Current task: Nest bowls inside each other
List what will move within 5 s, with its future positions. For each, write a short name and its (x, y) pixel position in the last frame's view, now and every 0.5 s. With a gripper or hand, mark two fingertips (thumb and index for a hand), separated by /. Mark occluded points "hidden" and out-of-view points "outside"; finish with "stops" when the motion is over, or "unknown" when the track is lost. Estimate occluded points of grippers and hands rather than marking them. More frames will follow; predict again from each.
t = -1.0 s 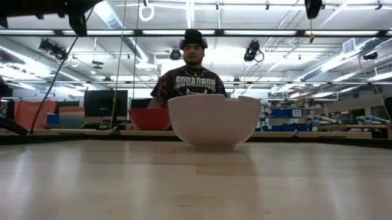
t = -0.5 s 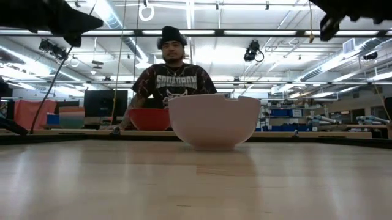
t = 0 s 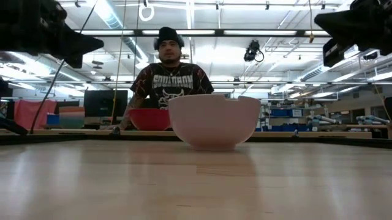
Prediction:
hand on the left: (117, 130)/(102, 129) (117, 130)/(101, 129) (117, 130)/(101, 129) (117, 130)/(101, 129) (117, 130)/(101, 129) (117, 130)/(101, 129) (117, 130)/(101, 129) (117, 130)/(101, 129) (117, 130)/(101, 129) (135, 128)/(125, 130) outside
robot's left gripper: (103, 43)/(102, 43) (102, 42)/(102, 42) (104, 39)/(104, 39) (112, 48)/(112, 48) (104, 45)/(104, 45) (101, 62)/(101, 61) stops
robot's right gripper: (315, 22)/(315, 22) (313, 21)/(313, 21) (322, 3)/(322, 3) (320, 8)/(319, 9) (320, 18)/(320, 18) (314, 31)/(314, 31) stops

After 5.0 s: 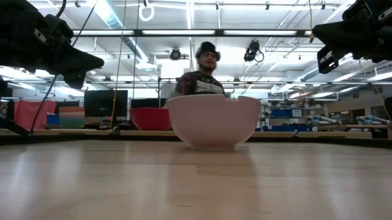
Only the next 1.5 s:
red bowl: (153, 119) (182, 120) hidden (245, 120)

